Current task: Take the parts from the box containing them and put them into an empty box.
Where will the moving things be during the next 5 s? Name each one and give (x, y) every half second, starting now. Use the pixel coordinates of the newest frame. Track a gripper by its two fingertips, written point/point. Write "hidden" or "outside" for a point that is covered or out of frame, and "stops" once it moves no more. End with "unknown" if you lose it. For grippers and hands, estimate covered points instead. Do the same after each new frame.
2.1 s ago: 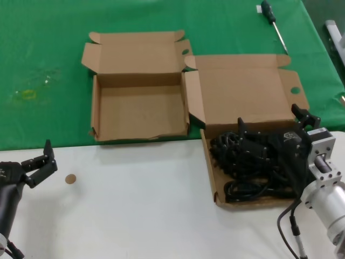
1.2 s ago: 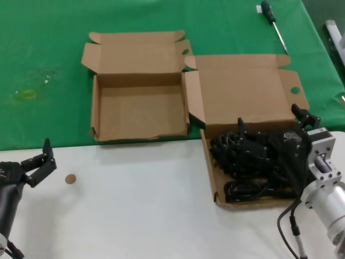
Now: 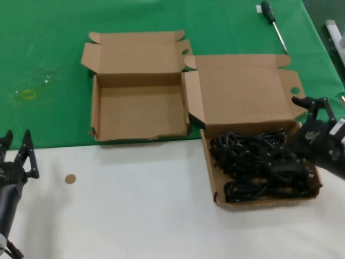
bundled black power cord: (257, 153) (257, 153) (257, 153) (256, 152) (256, 151) (253, 143) (247, 128) (225, 112) (176, 98) (146, 91) (146, 93)
robot's left gripper: (10, 136)/(30, 134) (17, 134)/(25, 134) stops
robot's right gripper: (257, 144)/(295, 101) (285, 179)/(298, 122) (283, 189)/(287, 133) (273, 179)/(276, 132) (267, 174)/(269, 145) (266, 163)/(267, 150) (267, 150)/(267, 142) (237, 118)/(238, 111) (185, 102)/(185, 95) (153, 99)/(153, 92) (149, 98)/(149, 92)

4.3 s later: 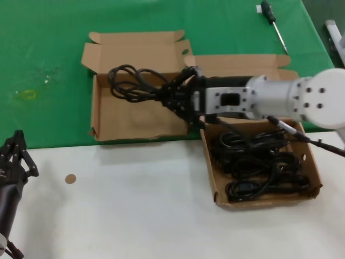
bundled black power cord: (146, 90) (146, 92) (146, 95) (148, 105) (149, 108) stops
robot's left gripper: (18, 134)/(23, 134) (18, 134)/(23, 134) (18, 134)/(23, 134) (18, 134)/(23, 134) (18, 134)/(23, 134) (18, 134)/(23, 134) (16, 134)/(25, 134) (8, 136)/(32, 134) outside/(43, 137) outside/(48, 140) outside/(49, 141)
robot's right gripper: (161, 99)/(161, 92) (149, 100)/(149, 93) (148, 97)/(148, 89) (148, 102)/(148, 84) (152, 107)/(152, 74) (157, 104)/(160, 56) (156, 109)/(165, 55) (157, 109)/(180, 59) (170, 109)/(205, 66) (194, 111)/(238, 79) (226, 117)/(276, 98)

